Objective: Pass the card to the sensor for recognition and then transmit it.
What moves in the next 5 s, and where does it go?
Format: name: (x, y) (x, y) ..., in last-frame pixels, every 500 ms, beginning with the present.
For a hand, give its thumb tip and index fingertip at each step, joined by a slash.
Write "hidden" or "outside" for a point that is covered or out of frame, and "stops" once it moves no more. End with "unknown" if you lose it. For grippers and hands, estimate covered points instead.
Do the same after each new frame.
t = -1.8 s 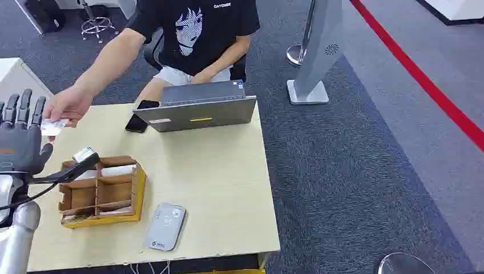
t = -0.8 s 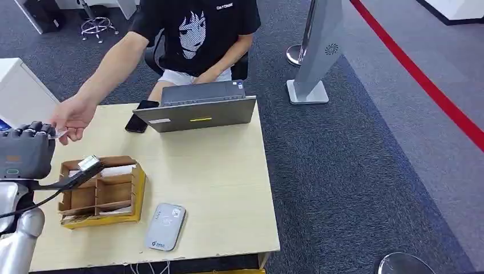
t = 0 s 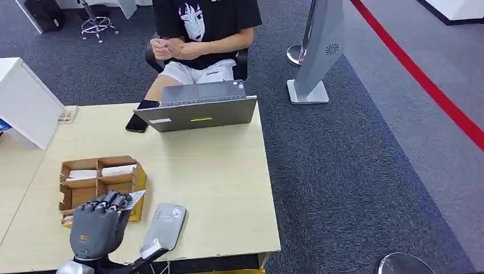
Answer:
white ID card: (132, 200) (151, 224) (153, 216) (144, 200) (96, 157) (66, 147) (83, 158) (125, 164) (118, 146) (97, 120) (86, 116)
robot hand: (127, 205)/(127, 198) (154, 226)/(154, 220) (154, 219)/(154, 213) (144, 204)/(144, 198) (95, 161)/(94, 155) (65, 152)/(63, 144) (67, 163)/(61, 145) (72, 181)/(62, 144) (79, 187)/(74, 151) (87, 210)/(96, 173) (86, 241)/(107, 203)
human hand on the left: (154, 41)/(166, 44) (166, 12)/(178, 17) (199, 25)/(207, 32) (205, 46)/(206, 53) (116, 100)/(103, 100) (87, 141)/(67, 135) (98, 148)/(73, 152) (102, 156)/(96, 162) (114, 138)/(112, 150) (97, 112)/(92, 117) (108, 105)/(101, 109)
human hand on the right: (175, 44)/(169, 51) (185, 33)/(176, 45) (187, 39)/(180, 46) (191, 48)/(185, 53) (198, 66)/(195, 74) (200, 70)/(199, 78) (200, 69)/(200, 78) (200, 72)/(202, 80) stops

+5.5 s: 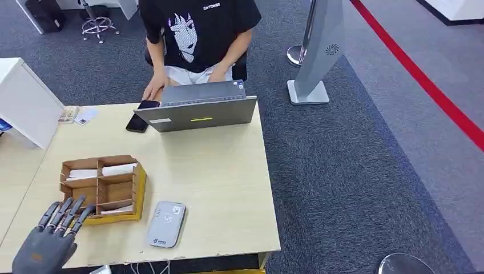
yellow patterned card: hidden hidden (76, 219) (76, 219) hidden (76, 219) (77, 220) (77, 221) (73, 219) (61, 213) (47, 188)
pale printed card: (68, 114) (68, 114) (68, 114) (68, 115) (70, 116) (152, 73) (161, 78) (170, 82) (173, 84) (180, 82) hidden
robot hand: (75, 244)/(93, 207) (71, 241)/(80, 202) (71, 237)/(73, 196) (88, 227)/(89, 188) (92, 223)/(94, 183) (83, 227)/(83, 187) (77, 226)/(78, 199) (71, 226)/(72, 212) (64, 224)/(65, 215) (52, 216)/(55, 206) (38, 190)/(41, 179)
human hand on the left: (153, 98)/(144, 99) (155, 98)/(147, 100) (142, 100)/(133, 102) (78, 109)/(67, 113) (76, 109)/(69, 112) (148, 73)/(143, 78) (158, 77)/(153, 82) (168, 81)/(162, 86) (172, 83)/(167, 88) (179, 81)/(175, 86) (128, 91)/(122, 101)
human hand on the right: (208, 81)/(209, 86) (211, 81)/(212, 86) (213, 82)/(214, 86) (215, 81)/(216, 86) (215, 81)/(216, 86) (214, 81)/(216, 86) (214, 81)/(215, 86) (213, 81)/(215, 86) (213, 81)/(214, 86) (198, 78)/(197, 84) (197, 79)/(196, 85)

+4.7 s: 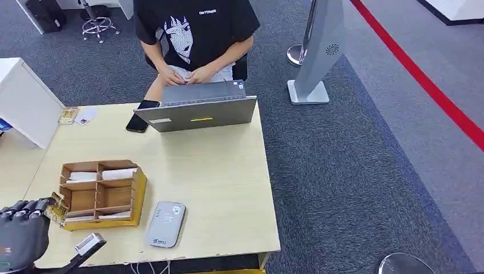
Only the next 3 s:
yellow patterned card: (56, 210) (41, 173) (25, 142) (95, 111) (189, 81) hidden hidden
robot hand: (47, 212)/(51, 201) (32, 175)/(33, 164) (13, 150)/(11, 134) (20, 158)/(5, 139) (25, 167)/(0, 160) outside outside
human hand on the left: (184, 79)/(180, 84) (91, 98)/(83, 112) (41, 134)/(33, 139) (96, 101)/(92, 107) (180, 67)/(176, 73) (185, 68)/(179, 77) (190, 70)/(181, 81)
human hand on the right: (189, 76)/(186, 83) (202, 82)/(203, 86) (204, 81)/(205, 86) (199, 79)/(200, 85) (191, 77)/(193, 84) (189, 76)/(190, 82) (187, 75)/(187, 81)

